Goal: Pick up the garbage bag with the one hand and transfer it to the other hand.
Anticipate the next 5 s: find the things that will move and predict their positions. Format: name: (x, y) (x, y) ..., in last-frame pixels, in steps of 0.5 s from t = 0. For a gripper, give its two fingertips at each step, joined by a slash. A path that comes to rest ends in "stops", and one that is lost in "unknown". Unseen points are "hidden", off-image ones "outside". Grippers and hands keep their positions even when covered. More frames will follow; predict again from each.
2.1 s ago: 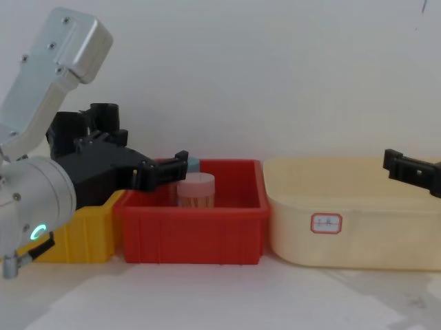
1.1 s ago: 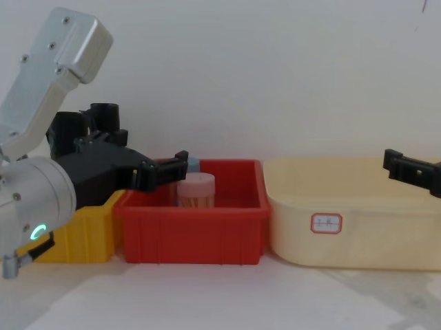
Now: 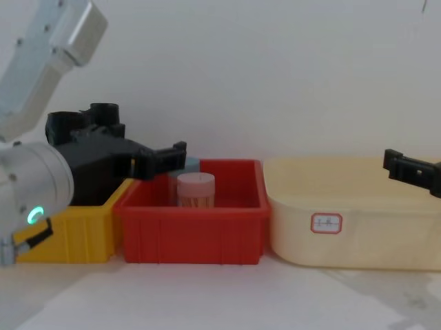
left gripper: (183, 156)/(121, 133) (102, 139)/(38, 126) (37, 147)/(0, 140) (42, 165)/(0, 157) (71, 175)/(25, 164) (100, 182)/(53, 168) (89, 180)/(44, 167) (63, 173)/(20, 164) (86, 175)/(45, 166) (110, 182)/(66, 168) (99, 183)/(57, 172)

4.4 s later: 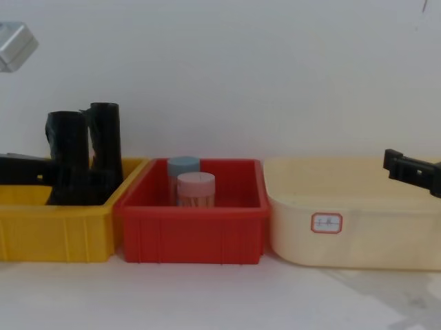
left gripper: (112, 181)/(68, 168) (101, 183)/(59, 171) (89, 184)/(50, 174) (78, 186)/(41, 177) (70, 183)/(32, 176) (67, 175)/(27, 168) (69, 169)/(29, 163) (72, 167)/(31, 162) (74, 168)/(33, 161) (77, 171)/(38, 163) (82, 174)/(45, 167)

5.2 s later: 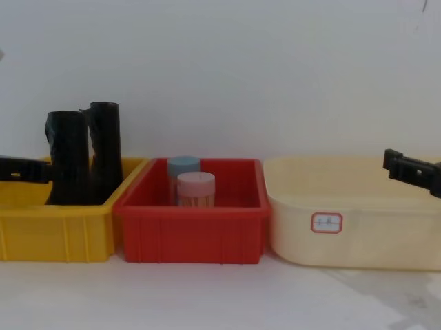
left gripper: (85, 174)/(48, 168) (90, 168)/(59, 163) (92, 163)/(66, 158) (93, 162)/(75, 157) (94, 161)/(80, 157) stops
right gripper: (388, 164)/(440, 152) (388, 164)/(440, 152) (388, 164)/(440, 152) (388, 164)/(440, 152) (381, 163)/(440, 152) (320, 158)/(381, 145) (244, 152)/(301, 134) (205, 156)/(255, 137) (191, 166)/(230, 151) (178, 176)/(206, 164) (170, 184)/(196, 173)

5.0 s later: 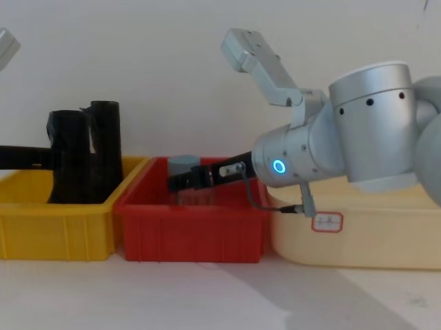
black garbage bag roll: (72, 173) (72, 173) (72, 173) (72, 173) (72, 173) (72, 173) (72, 173) (72, 173) (72, 173) (68, 159) (60, 122)
toothpick jar with pink lid: (196, 204) (196, 204) (196, 203) (196, 199) (214, 175) (253, 131) (313, 101) (374, 99) (386, 144) (380, 191) (380, 193)
left gripper: (94, 160)/(81, 157) (94, 160)/(81, 157) (94, 160)/(81, 157) (94, 160)/(81, 157) (94, 160)/(81, 157) (94, 160)/(81, 157) (94, 160)/(81, 157) (94, 160)/(81, 157) (94, 160)/(81, 157) (91, 146)/(79, 143) (85, 111)/(72, 110)
right gripper: (170, 184)/(196, 173) (165, 186)/(192, 176) (171, 185)/(186, 178) (172, 182)/(186, 176) (191, 159)/(204, 153) (229, 114)/(243, 111) (286, 83)/(301, 82) (346, 81)/(361, 80) (360, 99)/(378, 96) (355, 110)/(377, 105) (351, 113)/(376, 107)

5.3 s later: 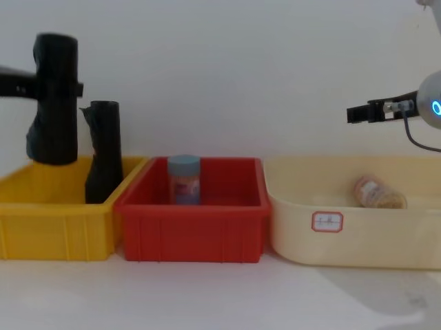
black garbage bag roll: (55, 100) (79, 74) (137, 70) (179, 47) (221, 23) (263, 0) (268, 6) (269, 10) (270, 16) (274, 20) (279, 23)
left gripper: (81, 90)/(68, 89) (104, 63)/(90, 64) (160, 60)/(147, 61) (198, 40)/(187, 41) (236, 20)/(226, 20) (274, 0)/(265, 0) (278, 0)/(269, 0) (279, 0)/(269, 0) (281, 0)/(271, 0) (284, 0)/(275, 0) (290, 0)/(279, 0)
right gripper: (349, 115)/(376, 109) (349, 115)/(376, 109) (348, 115)/(374, 108) (332, 102)/(361, 96) (315, 88)/(348, 83) (299, 75)/(334, 71) (303, 52)/(340, 47) (280, 68)/(320, 60) (263, 67)/(300, 59) (250, 64)/(284, 57) (240, 59)/(272, 53)

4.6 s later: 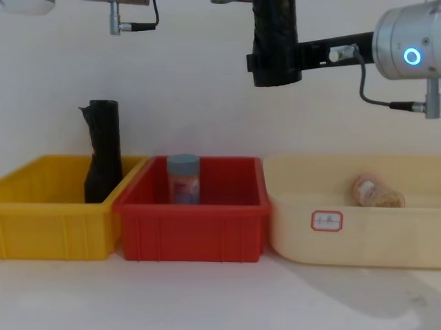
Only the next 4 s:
black garbage bag roll: (275, 21) (280, 23) (279, 24) (278, 24) (278, 24) (288, 24) (312, 21) (361, 19) (393, 113)
right gripper: (249, 63)/(282, 56) (238, 58)/(270, 53) (239, 60)/(265, 56) (244, 60)/(262, 58) (247, 60)/(261, 59) (257, 60)/(271, 58) (283, 58)/(297, 57) (331, 58)/(345, 57) (377, 65)/(398, 61)

